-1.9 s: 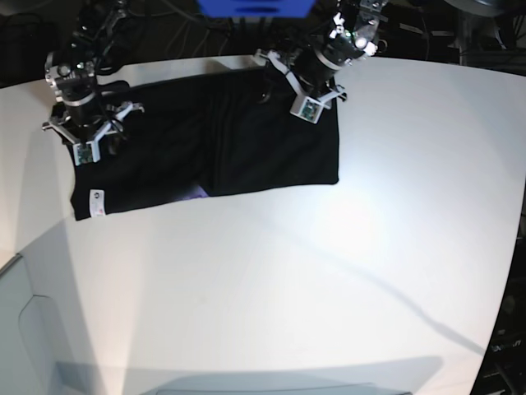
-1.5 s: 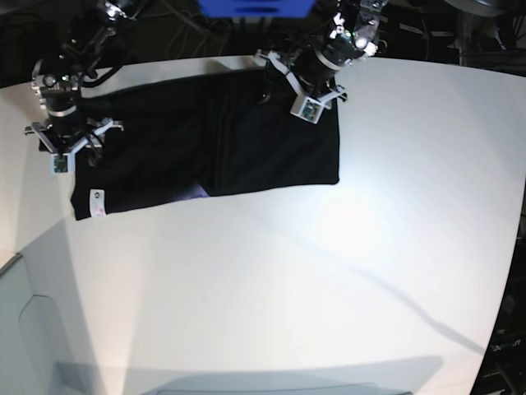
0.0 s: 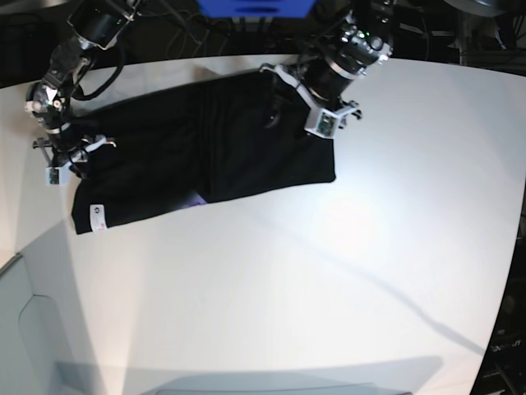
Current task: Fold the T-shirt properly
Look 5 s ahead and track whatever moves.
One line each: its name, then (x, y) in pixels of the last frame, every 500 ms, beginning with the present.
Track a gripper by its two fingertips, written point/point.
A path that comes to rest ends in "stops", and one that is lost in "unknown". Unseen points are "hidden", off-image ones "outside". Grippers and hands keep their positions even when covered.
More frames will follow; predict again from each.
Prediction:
black T-shirt with sun print: (204, 146) (196, 142) (211, 139) (245, 138) (258, 136) stops
robot's left gripper: (297, 134)/(270, 122) (379, 141)/(353, 140) (352, 140)/(327, 138) (352, 141)/(327, 138) (354, 141)/(329, 139) (406, 140)/(381, 143) (449, 136)/(426, 143) (450, 137)/(426, 143) (452, 134)/(428, 141) (463, 133)/(439, 141) (462, 134)/(438, 142)
robot's right gripper: (91, 169)/(87, 169) (80, 174)/(76, 174) (142, 168)/(137, 170) (271, 143)/(267, 147) (319, 127)/(316, 131) (317, 130)/(314, 136) (327, 139)/(306, 171) (295, 116)/(274, 146) (304, 108)/(289, 133) (324, 94)/(323, 95) (285, 139)/(266, 164)

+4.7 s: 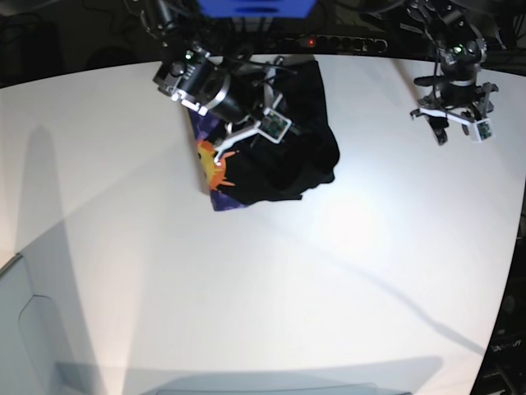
black T-shirt with sun print: (261, 134) (261, 134) (262, 134) (264, 137) (265, 136) (266, 136) (268, 133) (268, 133) (268, 133) (269, 134) (252, 152)
robot's left gripper: (463, 133)/(439, 141) (462, 135)/(438, 142) (462, 135)/(438, 142) (463, 140)/(439, 147) (464, 137)/(440, 145) (463, 134)/(439, 142) (464, 134)/(439, 143) (433, 126)/(404, 136) (356, 132)/(326, 134) (321, 132)/(303, 133) (292, 171)/(287, 168)
robot's right gripper: (295, 131)/(289, 141) (284, 133)/(266, 157) (278, 135)/(271, 144) (318, 95)/(315, 101) (300, 91)/(288, 116) (275, 119)/(263, 135) (302, 96)/(294, 111) (220, 164)/(198, 182) (192, 171)/(168, 185) (180, 175)/(155, 189) (116, 198)/(90, 204)

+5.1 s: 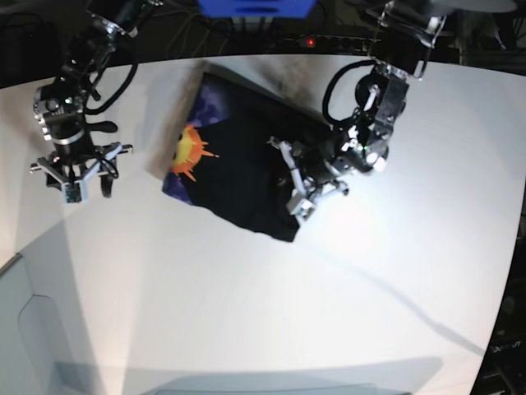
black T-shirt with sun print: (249, 155) (212, 159) (196, 160) (205, 154) stops
robot's left gripper: (283, 177)/(278, 174) (218, 207)/(217, 201) (194, 190)/(196, 184) (196, 230)/(207, 194) (251, 303)/(246, 262) (455, 213)/(423, 194) (476, 178)/(442, 164) (475, 176)/(441, 162) (490, 153)/(455, 141) (463, 60)/(462, 60) (401, 16)/(401, 16)
robot's right gripper: (110, 196)/(84, 200) (79, 178)/(54, 178) (75, 161)/(51, 159) (72, 166)/(47, 164) (100, 156)/(79, 158) (150, 140)/(149, 140) (156, 154)/(154, 155) (184, 124)/(182, 124) (177, 133)/(176, 133) (140, 74)/(138, 74) (161, 20)/(159, 20)

